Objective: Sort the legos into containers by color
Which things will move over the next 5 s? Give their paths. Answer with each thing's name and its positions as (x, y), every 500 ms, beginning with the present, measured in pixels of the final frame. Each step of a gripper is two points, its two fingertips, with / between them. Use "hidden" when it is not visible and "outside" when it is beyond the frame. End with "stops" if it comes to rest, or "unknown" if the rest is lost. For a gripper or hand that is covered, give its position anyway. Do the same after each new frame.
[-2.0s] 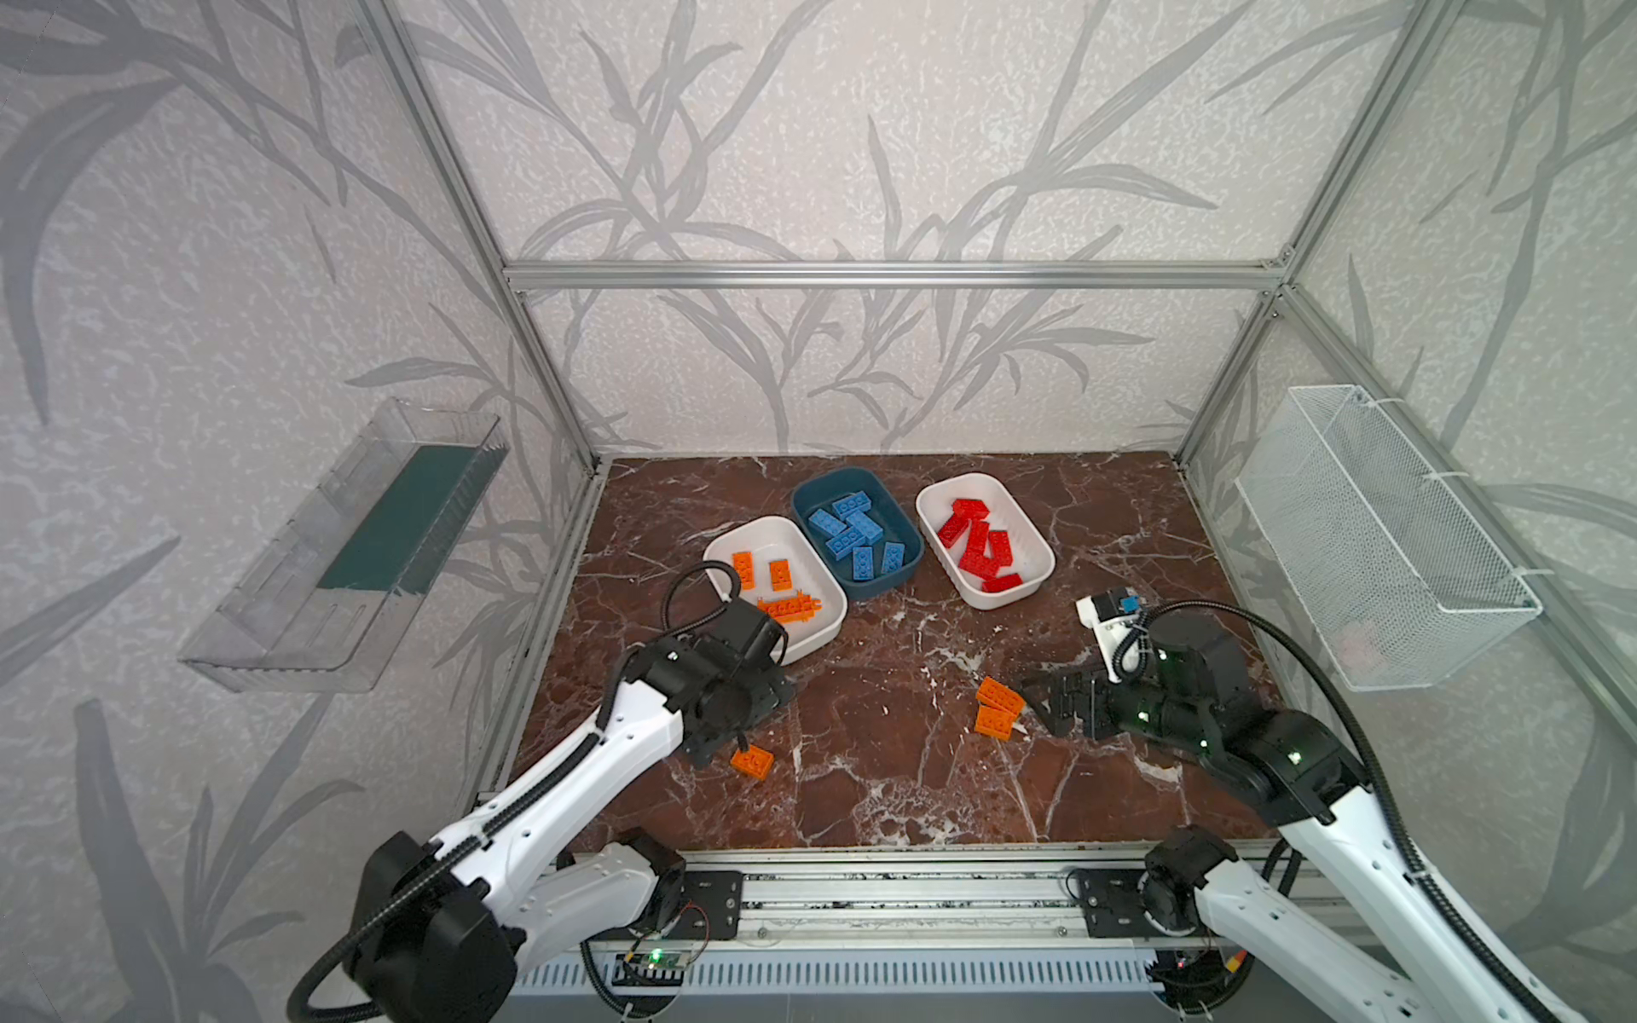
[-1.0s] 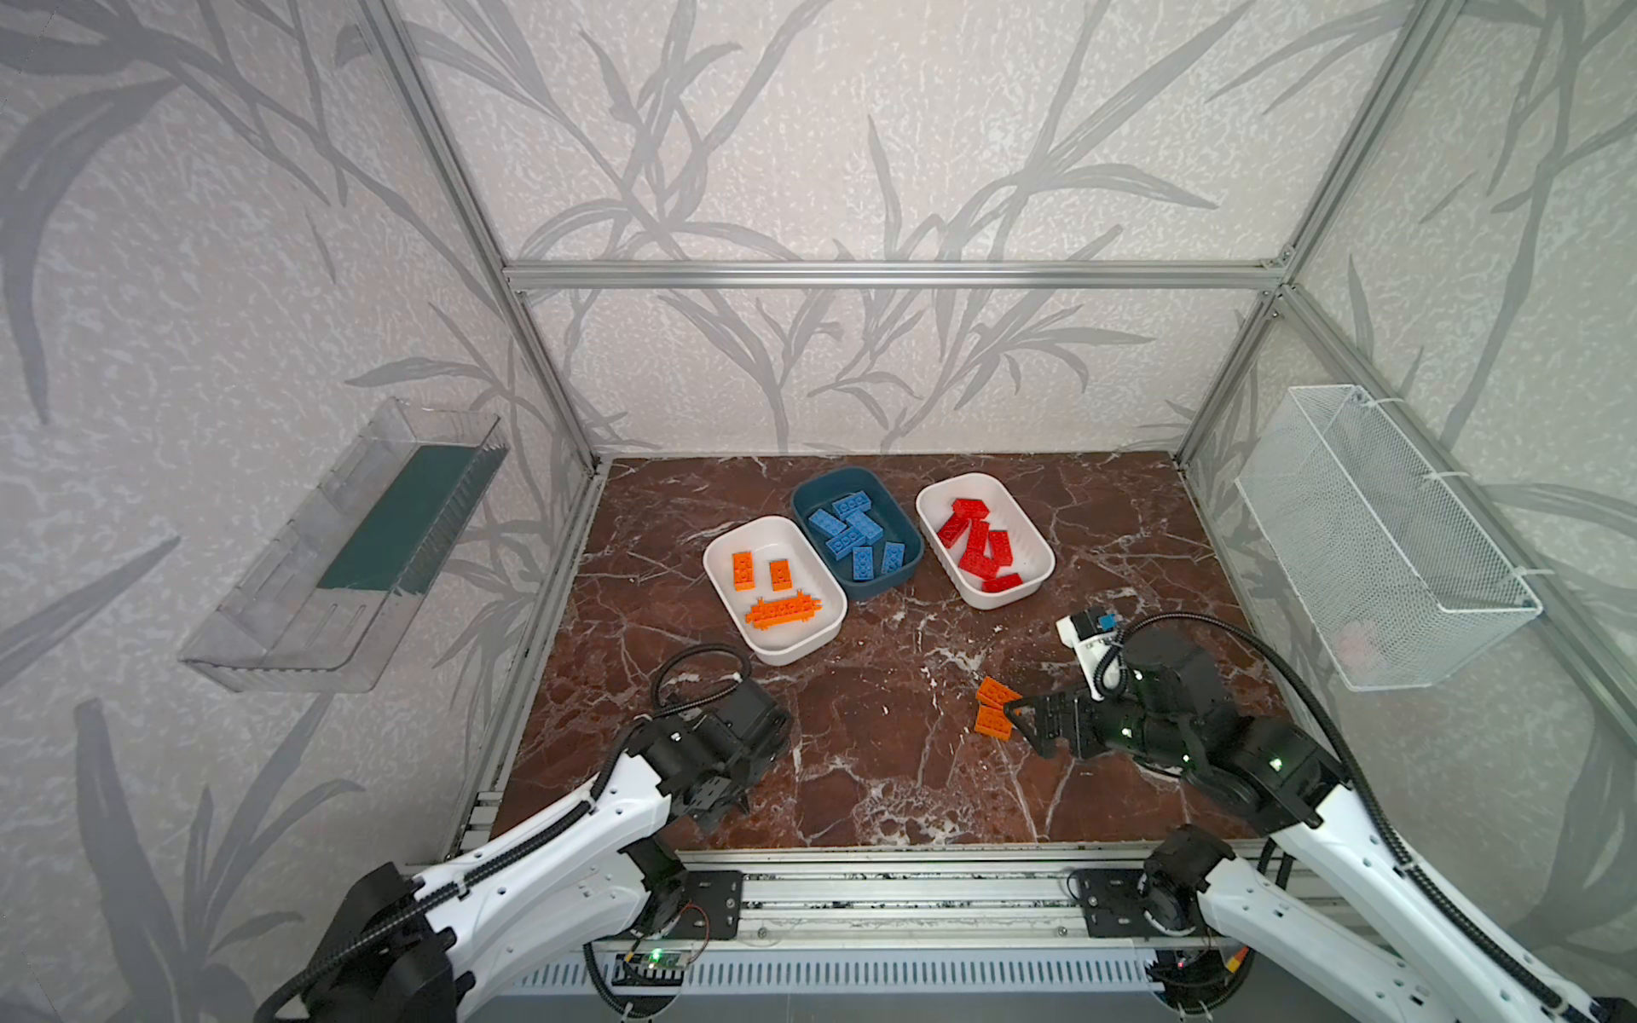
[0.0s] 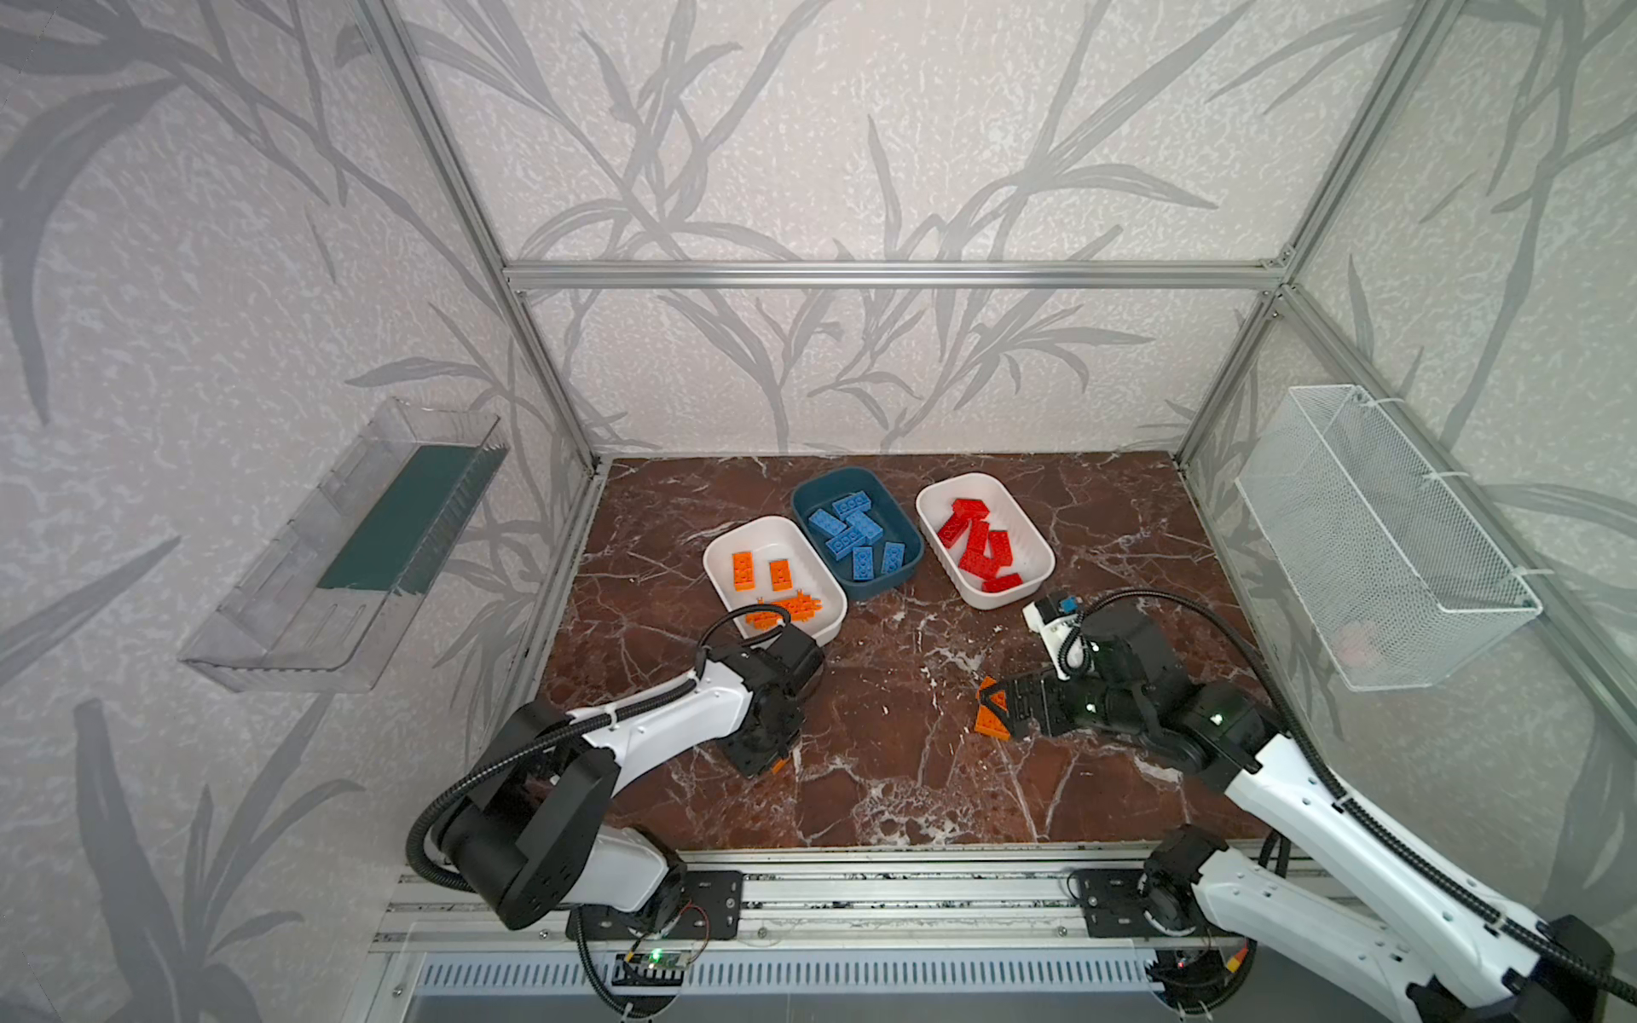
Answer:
small orange lego brick: (773, 760) hidden hidden (778, 637) hidden (778, 637) stops
long orange lego brick: (1000, 696) (1000, 696) (1000, 696) (1000, 696) hidden hidden hidden (995, 693) (922, 631) hidden (790, 581)
robot's left gripper: (770, 762)/(783, 747) (757, 659)/(772, 645) (749, 606)/(771, 587) (746, 596)/(789, 565) (735, 668)/(796, 641) (728, 679)/(790, 653) (727, 681)/(790, 656) (724, 684)/(787, 659) (708, 689)/(772, 663) (686, 703)/(750, 672) (681, 704)/(745, 672)
robot's right gripper: (982, 697)/(1033, 680) (988, 694)/(1041, 676) (994, 688)/(1050, 673) (993, 703)/(1053, 694) (978, 705)/(1040, 709) (978, 694)/(1035, 697) (981, 696)/(1020, 693) (985, 686)/(1004, 684) (912, 618)/(930, 614) (786, 582)/(803, 576) (789, 598)/(823, 584)

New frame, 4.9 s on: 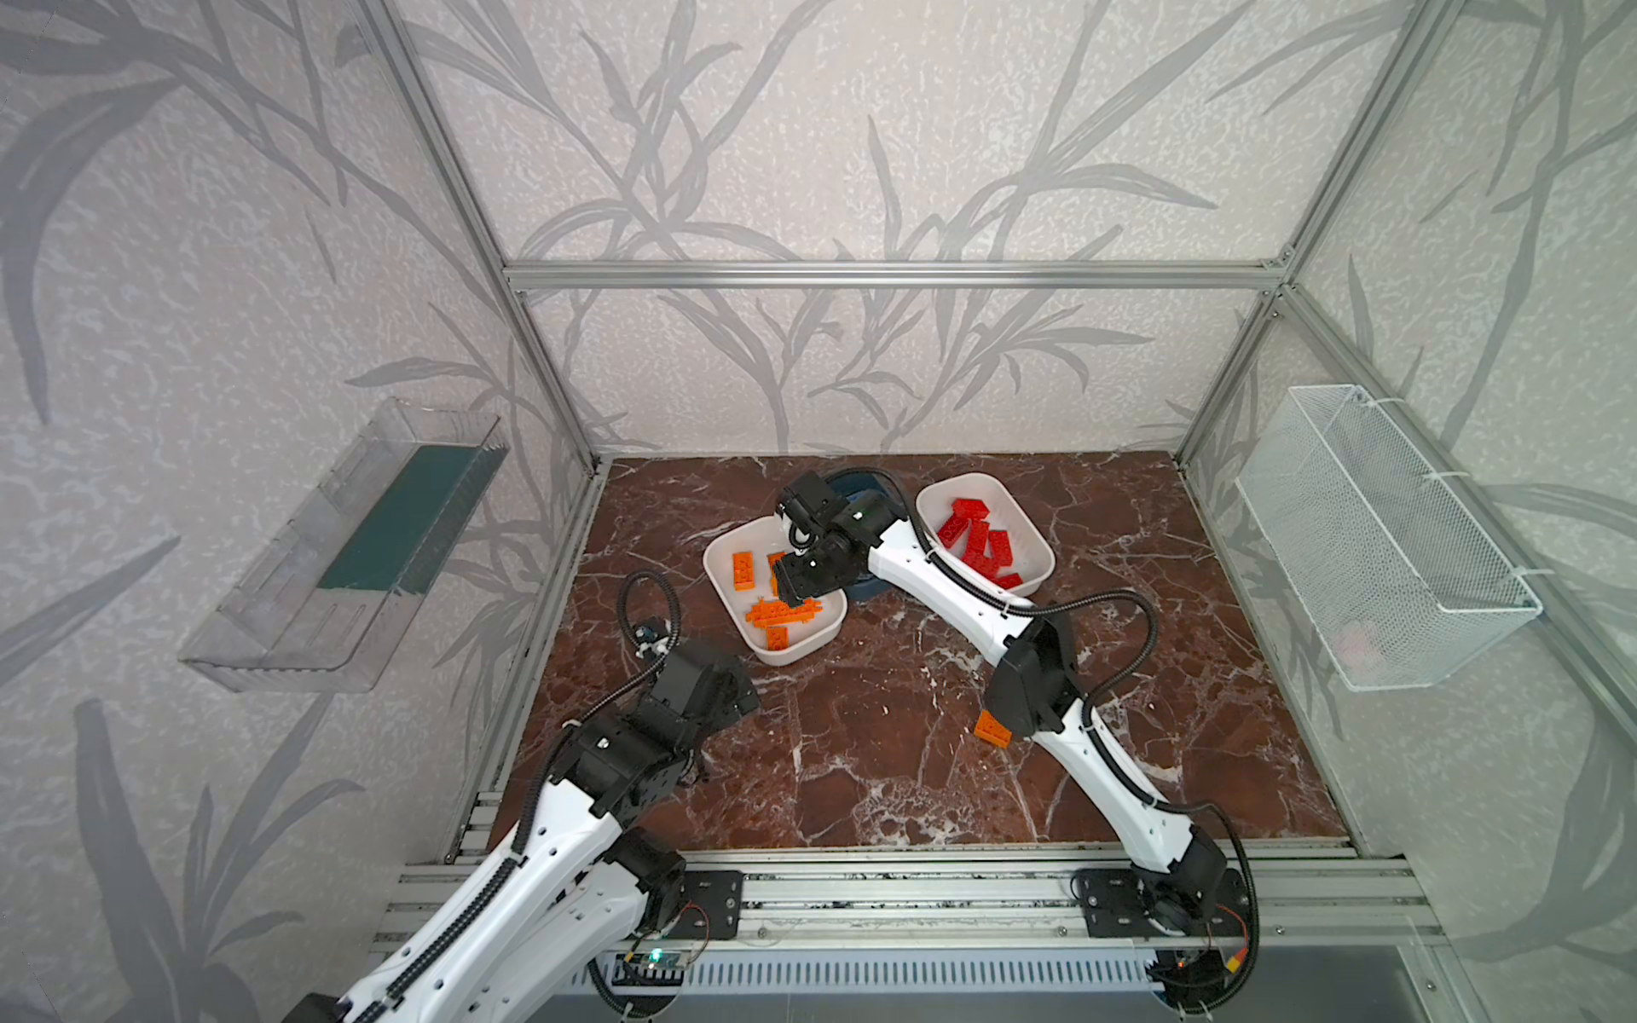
orange lego brick: (992, 729) (992, 729) hidden hidden hidden hidden hidden hidden (767, 614) stops
robot's left gripper: (680, 704)/(743, 671) (719, 701)/(778, 672) (779, 719)/(839, 704) (790, 717)/(853, 707) (781, 713)/(844, 703) (770, 712)/(833, 701) (722, 716)/(789, 698) (689, 706)/(754, 677) (657, 688)/(723, 655) (644, 685)/(711, 655) (644, 634)/(715, 618)
robot's right gripper: (778, 596)/(811, 584) (887, 645)/(930, 626) (972, 722)/(1028, 711) (959, 723)/(1008, 704) (956, 735)/(994, 717) (976, 749)/(997, 740) (914, 675)/(931, 669) (794, 593)/(812, 587) (783, 602)/(830, 583) (933, 665)/(985, 634) (1030, 681)/(1091, 667)

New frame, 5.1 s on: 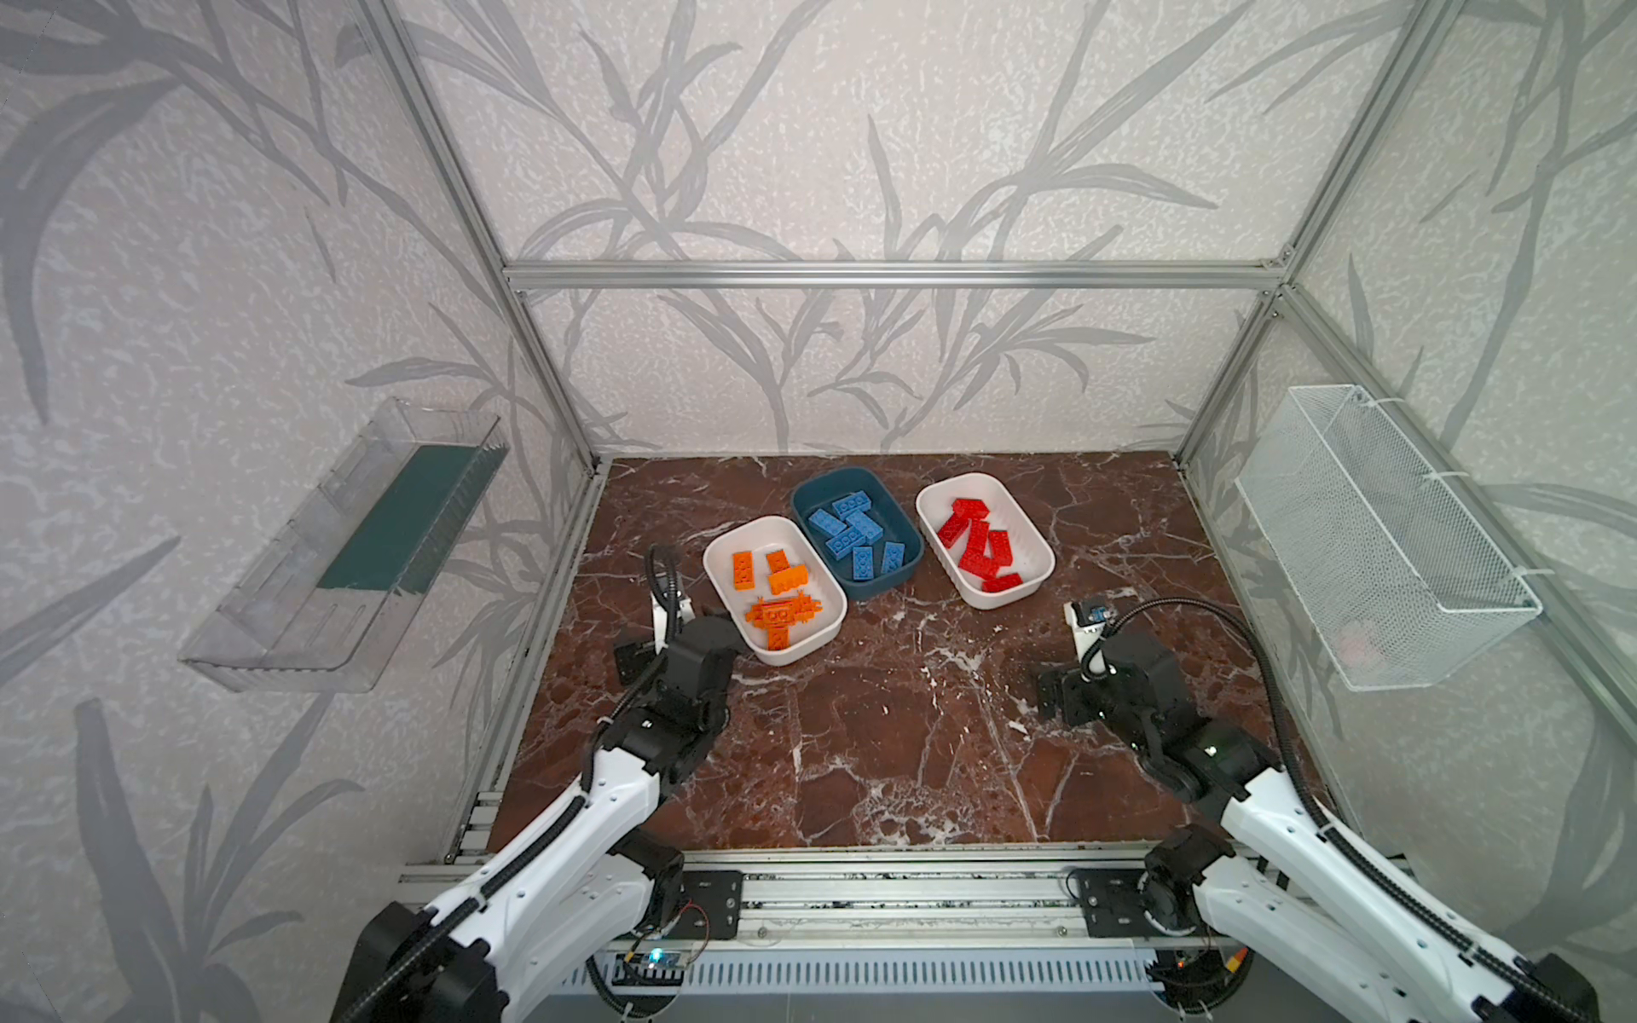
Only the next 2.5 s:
robot's right gripper: (1031, 666)/(1093, 649) (1057, 619)/(1120, 609) (1051, 601)/(1111, 593) stops

